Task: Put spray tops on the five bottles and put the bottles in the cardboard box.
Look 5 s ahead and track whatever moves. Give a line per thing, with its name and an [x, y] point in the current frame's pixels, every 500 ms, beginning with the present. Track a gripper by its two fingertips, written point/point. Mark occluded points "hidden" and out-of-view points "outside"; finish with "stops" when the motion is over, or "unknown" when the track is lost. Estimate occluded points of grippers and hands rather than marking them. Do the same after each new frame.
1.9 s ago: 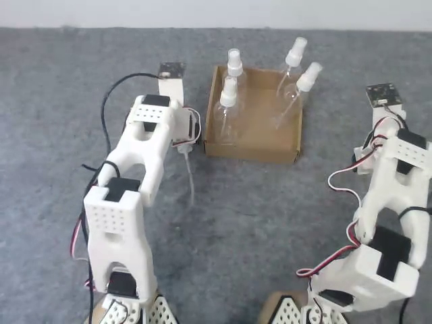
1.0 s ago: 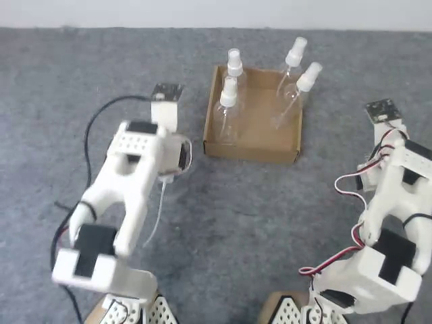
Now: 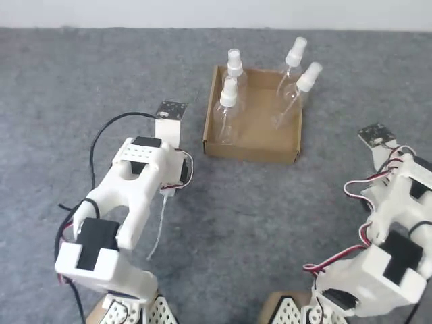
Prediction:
white spray top with tube: [166, 196] [159, 182] [156, 188] [156, 188] [138, 170] [110, 146] [97, 130] [128, 122] [144, 128] [144, 126] [149, 138]
left gripper: [161, 174]/[176, 177] [153, 157]/[169, 159] [149, 161]/[164, 163] [149, 161]/[164, 163] [127, 142]/[143, 142] [92, 114]/[114, 111] [72, 98]/[94, 89] [104, 87]/[127, 80] [123, 92]/[144, 86] [124, 90]/[145, 84] [132, 103]/[151, 99]
right gripper: [364, 204]/[387, 182] [371, 196]/[393, 176] [354, 190]/[376, 169] [352, 194]/[373, 171] [336, 163]/[359, 143] [233, 170]/[253, 145] [176, 203]/[192, 174] [161, 209]/[178, 178] [163, 210]/[178, 180] stops

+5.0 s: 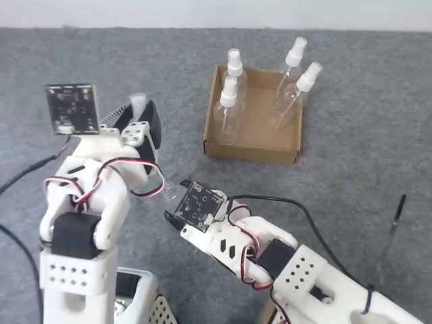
white spray top with tube: [149, 138] [164, 151] [166, 164] [172, 169] [172, 168] [174, 168] stops
clear plastic bottle: [184, 204] [184, 195] stops
left gripper: [132, 103]/[151, 99] [149, 119]/[168, 117] [150, 134]/[172, 134] [135, 129]/[163, 130] [133, 131]/[146, 132] [142, 135]/[150, 135] [153, 138]/[160, 138] [156, 138]/[162, 139] [156, 138]/[162, 139] [156, 138]/[162, 139] [152, 138]/[159, 139]
right gripper: [165, 212]/[180, 182] [163, 202]/[181, 172] [163, 200]/[181, 170] [162, 197]/[182, 171] [161, 196]/[182, 171] [162, 197]/[183, 171] stops

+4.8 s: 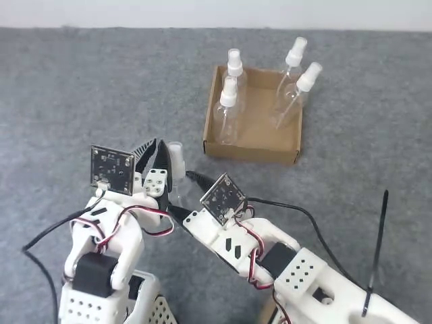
white spray top with tube: [178, 169] [176, 169] [175, 169] [175, 169] [174, 172] [173, 177] [182, 175] [187, 168] [188, 164] [196, 149] [206, 127]
clear plastic bottle: [182, 194] [181, 194] [181, 194] [181, 194] [183, 195] [184, 198] [192, 196] [195, 191] [194, 188] [203, 174] [212, 153]
left gripper: [156, 138]/[162, 139] [147, 138]/[154, 138] [137, 125]/[145, 126] [148, 110]/[155, 111] [157, 119]/[165, 120] [162, 133]/[171, 134] [165, 134]/[173, 135] [161, 126]/[177, 129] [140, 120]/[165, 122] [125, 138]/[158, 140] [145, 158]/[188, 167]
right gripper: [164, 200]/[186, 171] [163, 199]/[185, 172] [163, 198]/[184, 173] [163, 197]/[185, 172] [163, 198]/[185, 172] [164, 201]/[185, 175] [170, 199]/[192, 173] [173, 193]/[196, 167] [173, 187]/[197, 163] [181, 171]/[206, 150] [187, 150]/[216, 130]

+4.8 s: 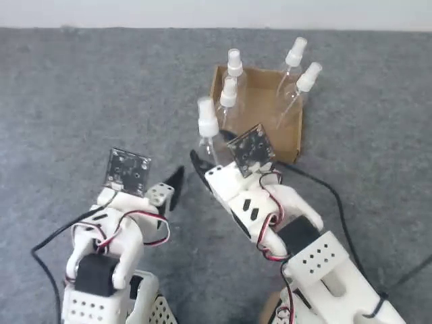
white spray top with tube: [209, 126] [201, 129] [193, 133] hidden hidden hidden hidden hidden hidden hidden hidden
clear plastic bottle: [215, 153] [207, 153] [199, 153] hidden hidden hidden hidden hidden hidden hidden hidden
left gripper: [142, 158]/[184, 165] [151, 157]/[194, 171] [160, 157]/[204, 176] [161, 156]/[205, 175] [160, 156]/[205, 172] stops
right gripper: [191, 150]/[219, 130] [181, 151]/[210, 131] [170, 152]/[202, 131] [194, 145]/[225, 126] [227, 135]/[256, 119] [259, 125]/[287, 113] [271, 134]/[299, 122] [271, 134]/[299, 122] [271, 134]/[299, 122] [271, 134]/[299, 122] [271, 134]/[304, 117]

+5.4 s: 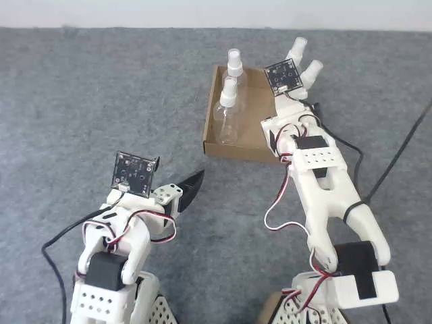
right gripper: [271, 134]/[318, 103] [273, 116]/[322, 93] [310, 93]/[358, 81] [319, 84]/[364, 78] [308, 82]/[351, 81] [306, 84]/[348, 82] [305, 85]/[346, 82] stops

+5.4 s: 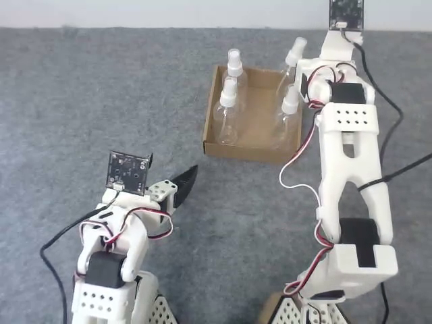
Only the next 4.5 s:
clear spray bottle with white top: [295, 97] [295, 97] [292, 96] [290, 96] [287, 96] [285, 96] stops
right gripper: [304, 86]/[344, 82] [304, 86]/[345, 82] [299, 86]/[339, 82] [293, 87]/[333, 81] [287, 88]/[327, 80] [285, 88]/[325, 80] [283, 89]/[323, 80] [283, 85]/[324, 76] [288, 82]/[330, 73] [292, 84]/[335, 74]

